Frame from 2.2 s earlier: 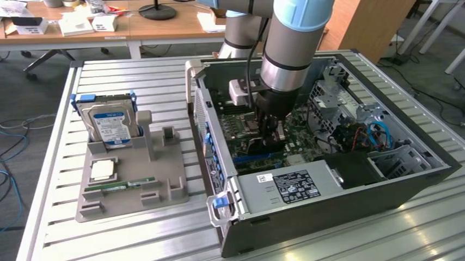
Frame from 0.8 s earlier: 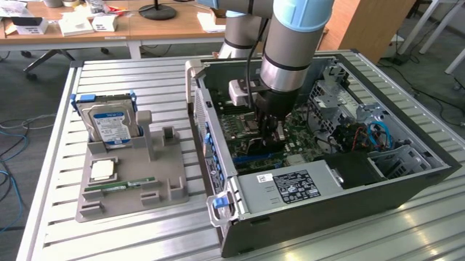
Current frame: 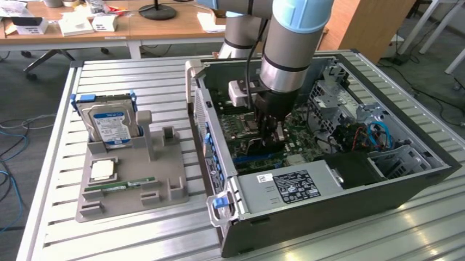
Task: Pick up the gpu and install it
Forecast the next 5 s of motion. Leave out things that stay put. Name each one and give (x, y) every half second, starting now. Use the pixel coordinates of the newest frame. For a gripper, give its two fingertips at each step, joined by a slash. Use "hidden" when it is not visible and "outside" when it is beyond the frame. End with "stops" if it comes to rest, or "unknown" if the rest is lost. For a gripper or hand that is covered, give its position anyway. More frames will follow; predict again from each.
gripper: (260, 140)/(263, 146) (260, 141)/(262, 146) (260, 141)/(262, 146) (260, 141)/(262, 146) (260, 141)/(262, 146) (259, 139)/(263, 147) (260, 139)/(263, 147) (261, 135)/(264, 143) (262, 130)/(265, 139) (263, 126)/(267, 134) (264, 122)/(268, 131)

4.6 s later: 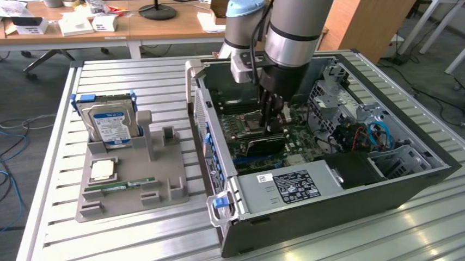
gripper: (263, 125)/(267, 134) (264, 122)/(268, 130) (265, 119)/(269, 128) (266, 117)/(270, 126) stops

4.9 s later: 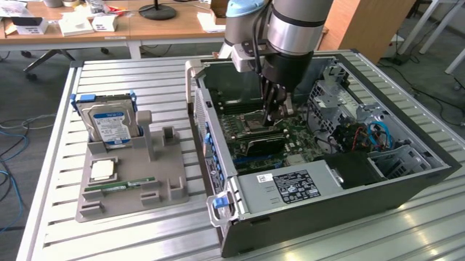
gripper: (267, 123)/(267, 123) (267, 123)/(267, 123) (267, 123)/(267, 123) (267, 123)/(267, 123) (266, 122)/(266, 123) (264, 122)/(264, 122) (263, 123)/(263, 123) (262, 124)/(262, 125) (262, 126)/(262, 126) (261, 128)/(261, 128) (260, 130)/(260, 130)

